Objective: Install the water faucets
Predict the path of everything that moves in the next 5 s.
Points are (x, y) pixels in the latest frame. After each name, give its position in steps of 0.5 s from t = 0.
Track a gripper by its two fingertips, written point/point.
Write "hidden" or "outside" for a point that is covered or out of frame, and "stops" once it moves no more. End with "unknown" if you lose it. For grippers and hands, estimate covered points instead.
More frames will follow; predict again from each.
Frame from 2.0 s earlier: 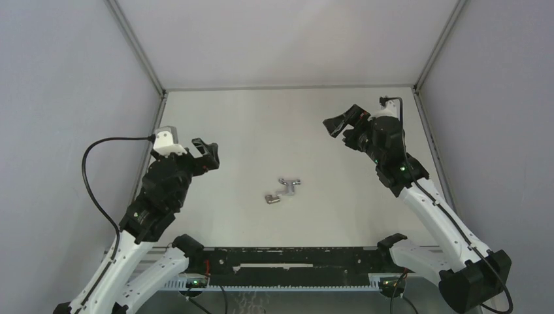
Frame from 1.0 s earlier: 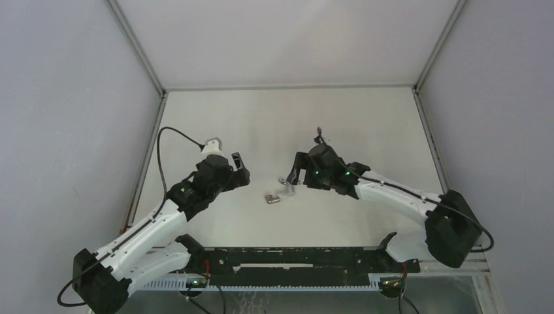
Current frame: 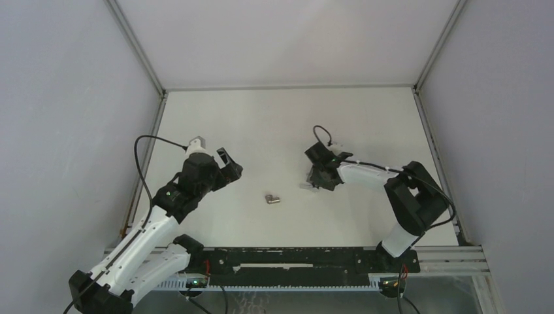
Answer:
chrome faucet with lever handle: (312, 182) (335, 180) (336, 180) (336, 180) (336, 178) stops
robot's left gripper: (219, 178)/(240, 168) (223, 179)/(244, 169) (224, 179)/(245, 169) (224, 180)/(246, 170) (228, 181)/(250, 172) (237, 186)/(261, 182) (249, 189)/(273, 189) (252, 201)/(272, 202) (240, 196)/(260, 198) (248, 185)/(271, 185) (259, 198)/(278, 196)
robot's right gripper: (313, 181)/(324, 186) (328, 175)/(347, 182) (328, 171)/(347, 179) (322, 180)/(339, 189) (298, 176)/(316, 180) (332, 176)/(352, 183) (314, 180)/(332, 186) (318, 168)/(336, 175) (321, 169)/(339, 176) (326, 168)/(345, 174) (323, 172)/(342, 176)

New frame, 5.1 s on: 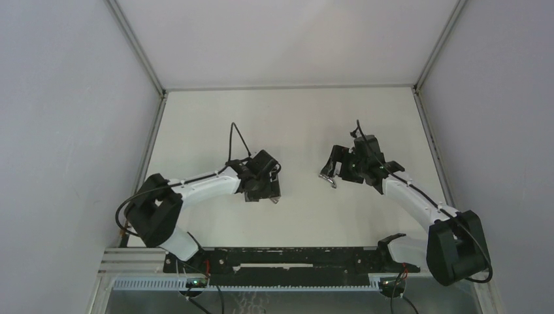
small metal elbow fitting: (273, 197) (266, 195) (267, 194) hidden hidden hidden hidden hidden hidden (242, 177) hidden
robot's left gripper: (259, 199)/(278, 196) (253, 201)/(264, 200) (249, 197)/(264, 198) (256, 194)/(266, 199) (259, 191)/(261, 192) (238, 171)/(239, 172) (237, 177)/(239, 178) (241, 178)/(244, 180) (242, 179)/(246, 182) (240, 171)/(255, 173) (236, 188)/(249, 184)

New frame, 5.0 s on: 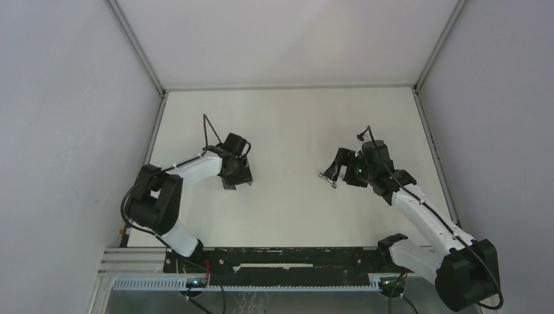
small metal elbow fitting: hidden (241, 177) (241, 177) (240, 177) (250, 166) (272, 163) (278, 166) (277, 167) (282, 170) (280, 165) (279, 163)
robot's left gripper: (236, 188)/(250, 184) (235, 180)/(247, 177) (235, 178)/(248, 175) (237, 181)/(242, 179) (248, 174)/(252, 173) (269, 169)/(273, 170) (274, 173)/(278, 173) (275, 173)/(278, 173) (264, 171)/(282, 175) (274, 174)/(284, 177) (280, 170)/(284, 171)
robot's right gripper: (325, 174)/(344, 178) (325, 174)/(344, 179) (325, 175)/(345, 179) (325, 175)/(344, 179) (324, 175)/(343, 179) (298, 167)/(313, 175) (278, 160)/(291, 167) (278, 166)/(278, 166) (283, 170)/(284, 170) (281, 163)/(281, 163) (280, 162)/(280, 162)

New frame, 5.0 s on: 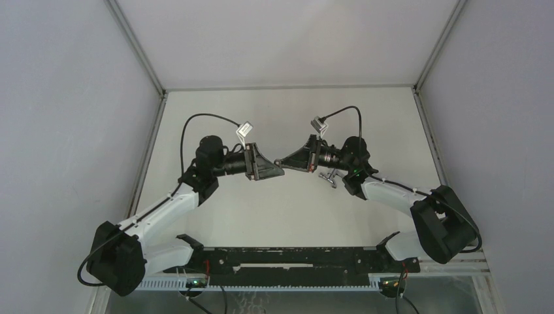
chrome faucet with lever handle: (332, 177) (332, 177) (332, 177) (332, 177) (332, 177) (332, 177) (332, 177) (332, 177) (330, 174) (326, 168) (322, 163)
small metal elbow fitting: (279, 163) (274, 163) (256, 157) hidden (242, 166) (242, 166) (242, 166) (242, 166) hidden hidden hidden
robot's left gripper: (280, 170)/(284, 171) (280, 172)/(280, 172) (249, 164)/(252, 163) (239, 165)/(242, 165) (239, 170)/(244, 170) (234, 170)/(248, 170) (238, 158)/(259, 157) (242, 149)/(265, 146) (249, 151)/(270, 149) (257, 153)/(277, 154) (290, 167)/(307, 170)
robot's right gripper: (280, 162)/(280, 162) (283, 160)/(286, 163) (333, 157)/(344, 165) (336, 170)/(349, 178) (338, 168)/(351, 176) (340, 167)/(352, 175) (338, 175)/(352, 181) (331, 169)/(342, 175) (330, 171)/(337, 176) (329, 165)/(329, 166) (320, 157)/(323, 159)

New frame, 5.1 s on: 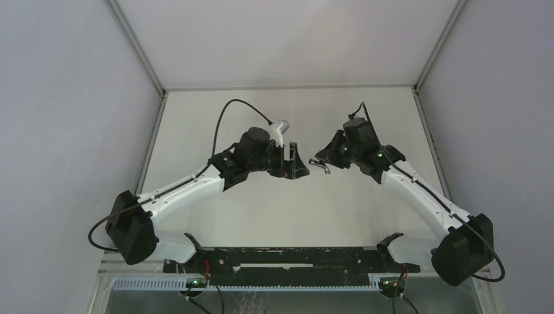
robot's left gripper: (291, 168)/(308, 172) (302, 170)/(315, 171) (307, 167)/(317, 168) (314, 167)/(316, 167) (314, 165)/(315, 165) (307, 156)/(308, 156) stops
robot's right gripper: (320, 158)/(322, 159) (319, 160)/(322, 162) (319, 161)/(323, 162) (318, 162)/(322, 163) (317, 161)/(321, 162) (327, 151)/(339, 157) (323, 163)/(326, 165) (313, 163)/(312, 161) (309, 160)/(308, 159) stops

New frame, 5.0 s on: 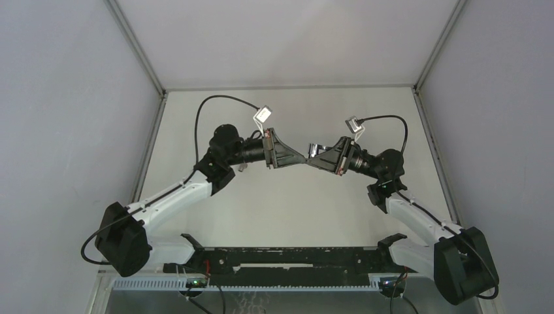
chrome faucet with lever handle: (315, 154) (319, 155) (328, 156) (332, 156) (329, 159) (327, 154) (322, 153) (314, 157) (306, 167) (300, 175) (299, 178)
small metal elbow fitting: (242, 166) (242, 166) (242, 166) (242, 166) (242, 166) (243, 166) (251, 162) (271, 153) (272, 165) (270, 172) (270, 173)
robot's left gripper: (305, 158)/(306, 159) (303, 159)/(306, 161) (272, 153)/(288, 154) (236, 165)/(255, 166) (231, 163)/(247, 164) (238, 164)/(248, 165) (247, 165)/(248, 165) (271, 149)/(271, 149) (273, 168)/(273, 168) (270, 173)/(270, 173) (269, 173)/(269, 173)
robot's right gripper: (306, 160)/(306, 160) (307, 163)/(307, 163) (318, 162)/(319, 161) (324, 164)/(326, 163) (323, 165)/(325, 164) (320, 157)/(323, 157) (319, 157)/(322, 156) (309, 161)/(311, 158) (297, 178)/(299, 174) (293, 176)/(295, 171) (289, 180)/(291, 176)

